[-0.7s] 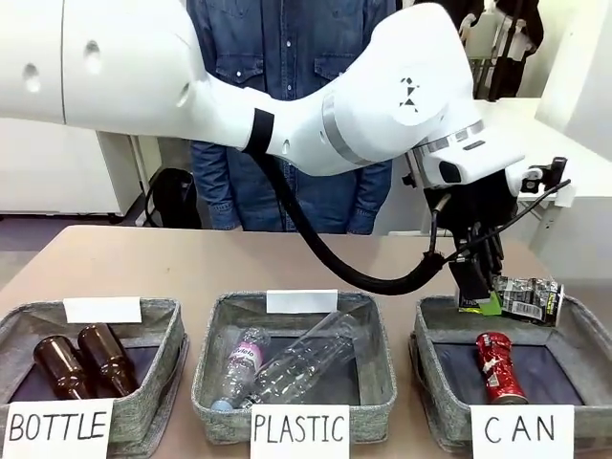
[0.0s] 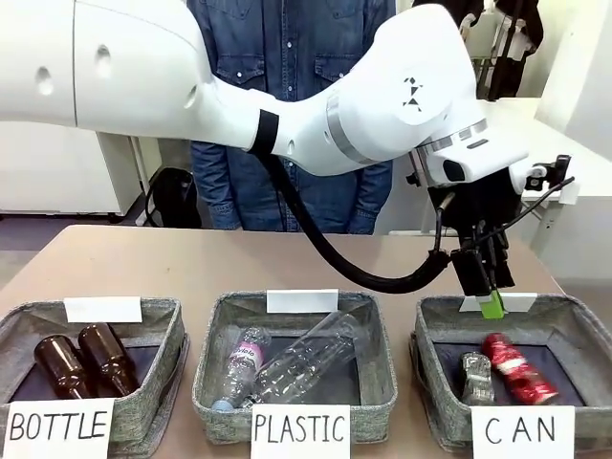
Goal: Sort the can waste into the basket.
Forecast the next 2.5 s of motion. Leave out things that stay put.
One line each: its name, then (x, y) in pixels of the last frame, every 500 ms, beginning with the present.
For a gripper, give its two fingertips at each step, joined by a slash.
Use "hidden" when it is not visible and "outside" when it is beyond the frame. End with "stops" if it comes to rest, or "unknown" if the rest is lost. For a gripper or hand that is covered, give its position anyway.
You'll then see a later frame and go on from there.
crushed red can: (519, 370) (555, 372) stops
robot's left gripper: (496, 313)/(507, 284) (490, 298)/(502, 264) (410, 253)/(418, 227) (177, 262)/(188, 258) (105, 216)/(124, 253) (103, 192)/(125, 229)
robot's right gripper: outside outside outside (471, 288)/(456, 238) (404, 218)/(398, 143) (457, 204)/(459, 132)

